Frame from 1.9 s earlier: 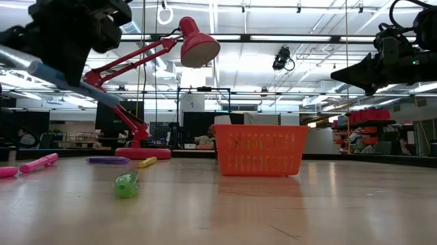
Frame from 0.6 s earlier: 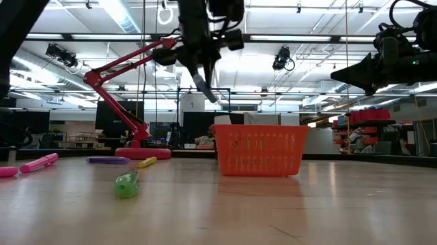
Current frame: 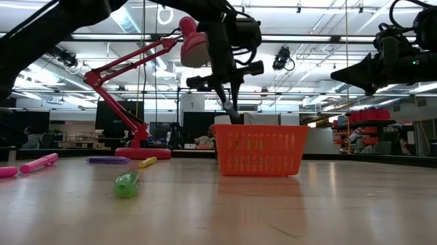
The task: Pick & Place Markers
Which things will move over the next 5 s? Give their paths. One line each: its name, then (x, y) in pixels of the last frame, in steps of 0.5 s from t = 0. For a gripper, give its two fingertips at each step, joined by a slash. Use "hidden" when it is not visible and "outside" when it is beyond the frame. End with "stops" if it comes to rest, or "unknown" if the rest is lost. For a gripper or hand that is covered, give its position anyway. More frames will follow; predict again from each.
light blue marker: (231, 110) (226, 120) hidden hidden hidden hidden hidden hidden hidden hidden hidden
robot's left gripper: (229, 111)/(234, 110) (225, 121)/(229, 121) (226, 122)/(230, 122) (227, 139)/(231, 139) (225, 141)/(235, 140) (222, 141)/(238, 140) (228, 135)/(243, 136) (241, 117)/(254, 115) (246, 107)/(258, 105) (258, 92)/(269, 84) (255, 103)/(266, 95)

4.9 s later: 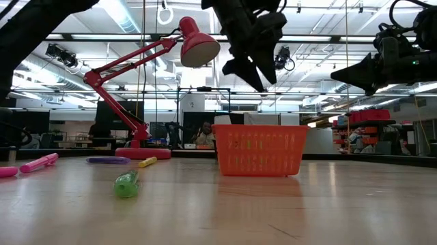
purple marker: (109, 161) (109, 161) (109, 161) (109, 161) (109, 161) (109, 161) (109, 161) (109, 161) (109, 161) (110, 161) (112, 151)
robot's left gripper: (262, 93)/(273, 85) (214, 101)/(223, 92) (153, 110)/(162, 101) (100, 116)/(113, 106) (100, 118)/(107, 109) (111, 127)/(104, 126) (109, 127)/(88, 127) (103, 148)/(82, 148) (112, 160)/(93, 160) (105, 165)/(95, 165) (98, 158)/(96, 157)

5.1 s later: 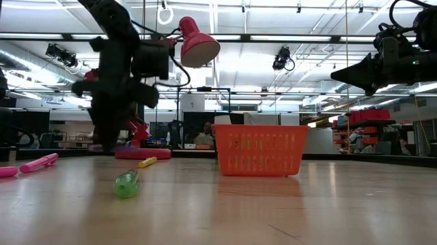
purple marker: (113, 148) (126, 101) (118, 90) (124, 85) (170, 101) hidden hidden hidden hidden hidden hidden
robot's left gripper: (108, 150)/(106, 150) (123, 103)/(123, 102) (115, 83)/(118, 82) (117, 90)/(121, 90) (178, 107)/(182, 106) (224, 117)/(226, 117) (230, 124)/(233, 123) (233, 148)/(236, 148) (232, 151)/(243, 149) (233, 149)/(252, 146) (237, 124)/(254, 119)

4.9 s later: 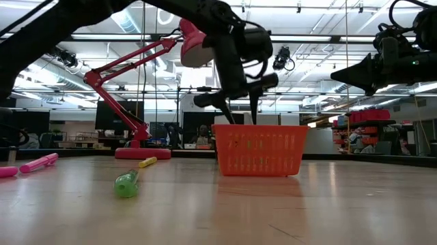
green marker: (126, 184) (126, 184) (126, 184) (126, 184) (126, 184) (126, 184) (126, 184) (126, 184) (126, 184) (130, 184) (140, 184)
robot's left gripper: (236, 131)/(255, 126) (238, 107)/(250, 101) (231, 75)/(225, 70) (217, 52)/(194, 46) (202, 45)/(170, 37) (180, 61)/(134, 55) (181, 78)/(134, 73) (177, 117)/(130, 115) (160, 151)/(111, 149) (156, 189)/(104, 188) (132, 190)/(122, 190)

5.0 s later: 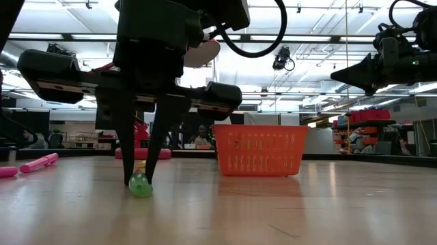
green marker: (140, 184) (158, 119) (173, 62) (166, 59) (163, 65) (170, 74) (180, 86) (214, 99) (226, 111) hidden hidden
robot's left gripper: (132, 190)/(122, 190) (143, 147)/(135, 147) (167, 69)/(161, 67) (155, 62)/(153, 59) (158, 68)/(161, 66) (159, 69)/(164, 67) (178, 87)/(182, 86) (213, 100)/(216, 99) (229, 113)/(232, 113) (234, 136)/(237, 135) (237, 152)/(241, 152)

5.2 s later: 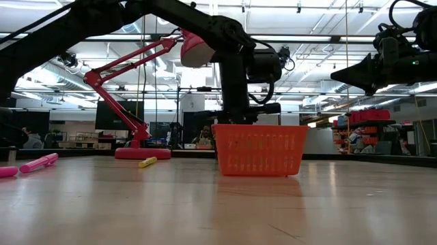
yellow marker: (147, 162) (147, 162) (147, 162) (147, 162) (147, 162) (147, 162) (147, 162) (147, 162) (147, 162) (149, 162) (142, 146)
robot's left gripper: (237, 152)/(244, 151) (232, 151)/(250, 150) (251, 138)/(269, 134) (207, 125)/(223, 121) (151, 127)/(168, 122) (128, 133)/(146, 129) (137, 137)/(157, 137) (137, 145)/(154, 146) (141, 164)/(156, 166) (150, 167)/(154, 167) (144, 147)/(147, 148)

